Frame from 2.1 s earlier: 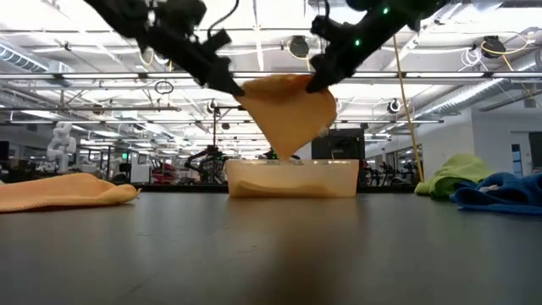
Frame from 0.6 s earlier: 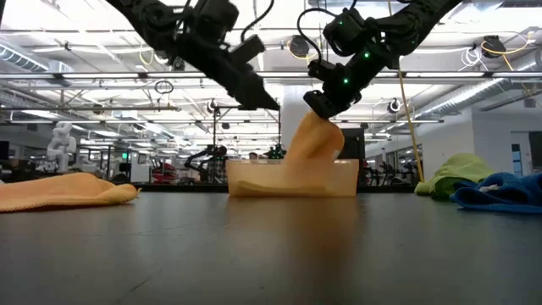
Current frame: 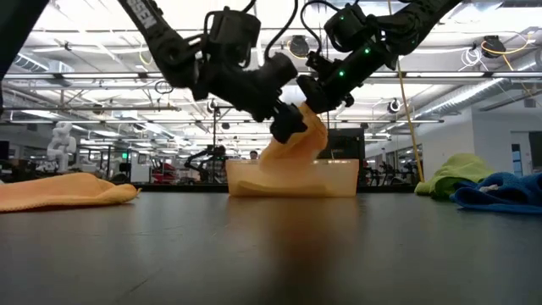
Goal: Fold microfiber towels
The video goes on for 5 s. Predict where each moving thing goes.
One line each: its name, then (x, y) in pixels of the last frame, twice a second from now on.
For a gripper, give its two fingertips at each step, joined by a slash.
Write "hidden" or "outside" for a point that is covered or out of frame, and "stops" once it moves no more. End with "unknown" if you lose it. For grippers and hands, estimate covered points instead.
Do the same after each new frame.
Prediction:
folded orange towel: (296, 147) (298, 148) (298, 149) (294, 147) (290, 144) (288, 139) (285, 134) (281, 129) (278, 126) (274, 128) (287, 141)
left gripper: (307, 128)/(284, 142) (324, 132)/(305, 155) (316, 140)/(293, 159) (294, 127)/(281, 139) (272, 114)/(268, 118) (268, 105)/(266, 108) (269, 97)/(268, 100) (271, 89)/(270, 92) (271, 83)/(269, 86) (260, 87)/(258, 91) (262, 108)/(260, 111)
right gripper: (313, 111)/(318, 113) (313, 111)/(318, 113) (313, 118)/(318, 119) (308, 120)/(311, 120) (302, 122)/(305, 121) (301, 119)/(304, 118) (303, 127)/(307, 125) (305, 135)/(311, 133) (309, 141)/(314, 139) (317, 138)/(320, 138) (325, 127)/(329, 127)

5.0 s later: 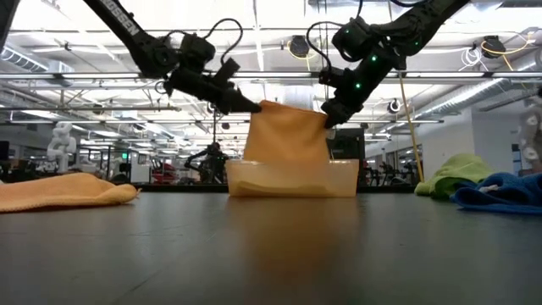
folded orange towel: (287, 141) (294, 154) (289, 158) (288, 158) (288, 158) (286, 153) (278, 138) (266, 129) (256, 121) stops
left gripper: (262, 108)/(260, 111) (265, 128)/(263, 130) (262, 132)/(260, 135) (263, 132)/(261, 134) (264, 131)/(262, 134) (265, 120)/(263, 122) (264, 98)/(262, 101) (261, 87)/(259, 90) (258, 79)/(256, 83) (256, 81)/(254, 84) (254, 82)/(253, 85)
right gripper: (325, 127)/(329, 127) (329, 132)/(333, 131) (325, 136)/(329, 136) (316, 131)/(321, 131) (310, 123)/(317, 125) (308, 116)/(317, 119) (297, 105)/(306, 110) (283, 98)/(292, 107) (269, 96)/(281, 106) (264, 113)/(283, 117) (268, 132)/(282, 135)

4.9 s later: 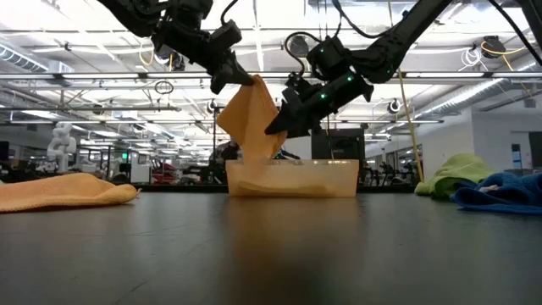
folded orange towel: (252, 124) (256, 125) (282, 126) (293, 147) (289, 144) (286, 141) (283, 143) (284, 155) (286, 166) (287, 175) (287, 175)
left gripper: (255, 81)/(253, 85) (252, 84)/(251, 86) (257, 95)/(255, 97) (266, 111)/(263, 114) (260, 111)/(257, 114) (253, 112)/(251, 114) (249, 118)/(246, 120) (247, 130)/(245, 133) (248, 140)/(245, 142) (250, 146)/(246, 148) (225, 128)/(222, 132)
right gripper: (265, 132)/(282, 136) (279, 134)/(283, 135) (307, 115)/(310, 117) (318, 128)/(322, 129) (317, 126)/(320, 127) (315, 124)/(318, 125) (310, 123)/(314, 124) (308, 140)/(317, 137) (312, 154)/(325, 151) (319, 159)/(334, 161) (320, 132)/(330, 135)

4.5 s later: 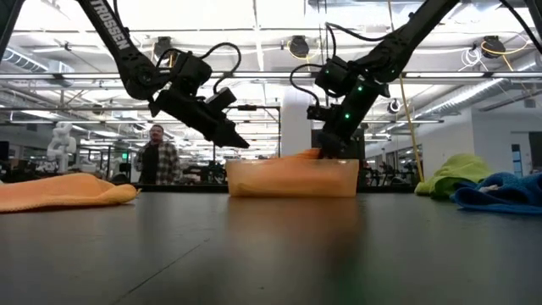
left gripper: (250, 146)/(246, 148) (225, 128)/(222, 132) (200, 111)/(198, 115) (180, 97)/(179, 100) (168, 72)/(166, 77) (158, 62)/(156, 67) (158, 62)/(156, 67) (158, 62)/(156, 67) (160, 61)/(158, 67) (162, 61)/(161, 66) (166, 72)/(164, 78)
right gripper: (319, 159)/(334, 161) (320, 132)/(330, 135) (320, 105)/(326, 108) (319, 88)/(321, 91) (320, 82)/(322, 85) stops

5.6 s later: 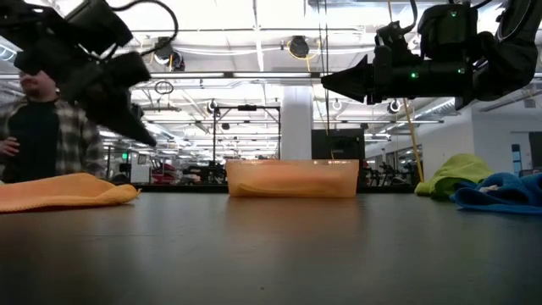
orange towel with label: (61, 193) (61, 193) (61, 193) (60, 193) (90, 188) (147, 175) (208, 159) (208, 158) (216, 151) (200, 138) (199, 125)
left gripper: (157, 142)/(152, 145) (131, 176)/(125, 181) (143, 175)/(136, 180) (137, 186)/(132, 191) (181, 145)/(177, 149) (225, 95)/(222, 99) (246, 63)/(244, 67) (246, 59)/(244, 64) (243, 49)/(240, 53) (220, 28)/(218, 31) (213, 8)/(211, 11)
right gripper: (320, 80)/(322, 84) (320, 80)/(322, 84) (320, 80)/(322, 84) (320, 80)/(322, 84) (314, 83)/(315, 89) (299, 97)/(298, 107) (279, 118)/(279, 131) (257, 167)/(262, 180) (255, 159)/(277, 166) (262, 152)/(276, 153) (275, 133)/(276, 139)

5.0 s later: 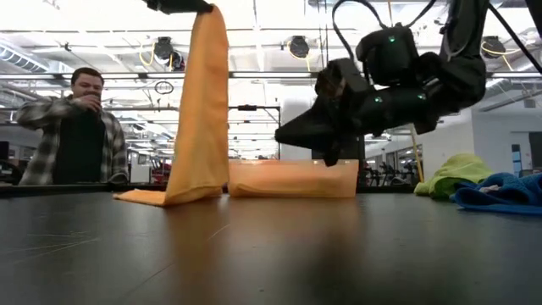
orange towel with label: (199, 125) (214, 127) (213, 124) (205, 105) (222, 76) (202, 84) (209, 129) (214, 156) (216, 172) (213, 171) (208, 169)
left gripper: (213, 8)/(211, 11) (220, 0)/(218, 4) (221, 0)/(218, 1) outside outside outside (165, 19)/(161, 22) (158, 73)/(152, 77) (149, 126)/(139, 131) (124, 120)/(114, 127) (102, 114)/(90, 125)
right gripper: (275, 133)/(276, 139) (244, 141)/(255, 153) (252, 158)/(254, 163) (256, 103)/(259, 107) (307, 0)/(310, 0) outside (318, 15)/(321, 18) (309, 63)/(312, 67) (301, 112)/(304, 116) (304, 117)/(307, 122) (308, 121)/(313, 126)

